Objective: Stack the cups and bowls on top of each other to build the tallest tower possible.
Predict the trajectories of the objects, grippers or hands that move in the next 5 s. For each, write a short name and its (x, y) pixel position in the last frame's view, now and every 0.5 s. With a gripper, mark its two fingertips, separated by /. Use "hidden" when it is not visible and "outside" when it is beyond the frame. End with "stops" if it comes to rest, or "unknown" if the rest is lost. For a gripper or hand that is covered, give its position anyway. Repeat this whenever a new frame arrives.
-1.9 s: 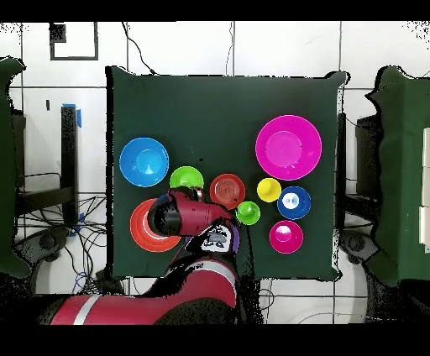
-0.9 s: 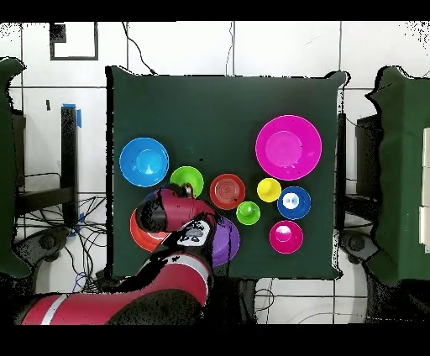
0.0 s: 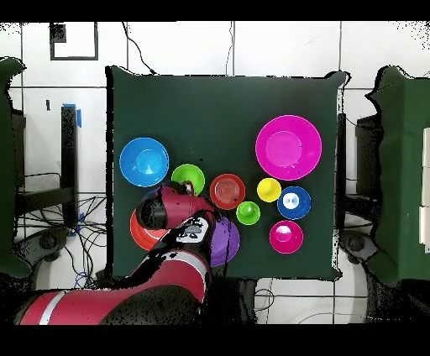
lime green bowl: (188, 180) (191, 175) (201, 167) (208, 162) (208, 158) (208, 157) (205, 155) (199, 153) (195, 151) stops
gripper: (182, 183)/(182, 183) (186, 177)/(186, 177) (195, 171)/(195, 171) (201, 165)/(201, 165) (201, 160)/(201, 160) (199, 155)/(199, 155) (196, 150)/(196, 150) (190, 150)/(190, 150) (186, 149)/(186, 149) (186, 149)/(186, 149) (193, 144)/(193, 144)

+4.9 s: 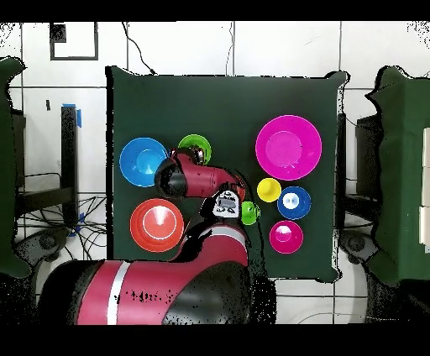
lime green bowl: (194, 150) (207, 143) (213, 139) (208, 138) (204, 138) stops
gripper: (190, 146)/(190, 146) (206, 140)/(206, 140) (216, 139)/(216, 139) (208, 137)/(208, 137) (200, 138)/(200, 138) (192, 141)/(192, 141) (192, 138)/(192, 138) (194, 135)/(194, 135) (193, 151)/(193, 151) (197, 167)/(197, 167) (212, 175)/(212, 175)

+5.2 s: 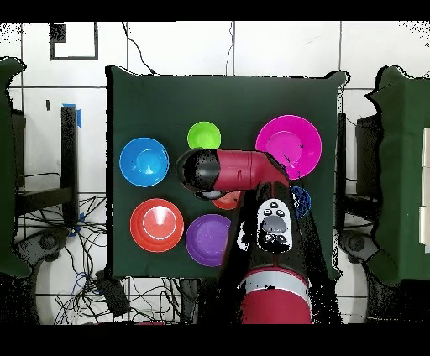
small dark red bowl: (228, 191) (228, 191) (228, 191) (228, 191) (228, 191) hidden (228, 191) (228, 194) (229, 197) (231, 195) (234, 183)
gripper: (216, 178)/(216, 178) (223, 187)/(223, 187) (217, 188)/(217, 188) (206, 187)/(219, 189) (205, 190)/(218, 192) (204, 196)/(216, 198) (203, 201)/(214, 202) (207, 201)/(211, 201) (211, 199)/(211, 199) (213, 194)/(213, 194) (214, 179)/(214, 179)

